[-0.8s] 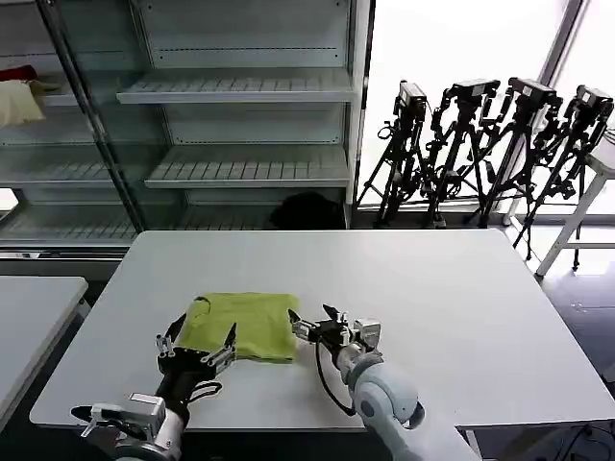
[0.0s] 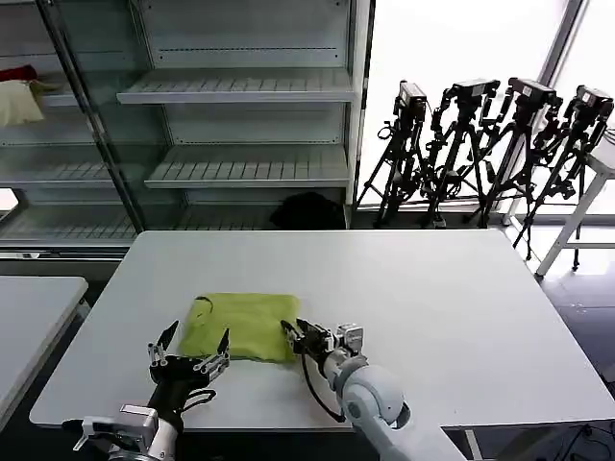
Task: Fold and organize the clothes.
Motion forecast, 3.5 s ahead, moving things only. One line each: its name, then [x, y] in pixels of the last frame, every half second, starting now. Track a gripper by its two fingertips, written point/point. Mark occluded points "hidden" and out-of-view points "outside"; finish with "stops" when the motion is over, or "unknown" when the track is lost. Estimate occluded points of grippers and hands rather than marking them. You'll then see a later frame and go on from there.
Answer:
folded green shirt: [241, 327] [248, 325] [290, 323] [306, 324] stops
robot's left gripper: [183, 321]/[226, 327] [183, 323]/[226, 329] [182, 325]/[225, 331] [182, 330]/[224, 333] [197, 336]/[240, 341] [196, 352]/[239, 356] [193, 362]/[238, 366] [186, 367]/[232, 371]
robot's right gripper: [281, 318]/[290, 316] [291, 313]/[291, 313] [315, 312]/[345, 305] [376, 304]/[407, 295] [429, 301]/[469, 294] [452, 342]/[498, 340] [448, 366]/[496, 363] [442, 376]/[489, 372]

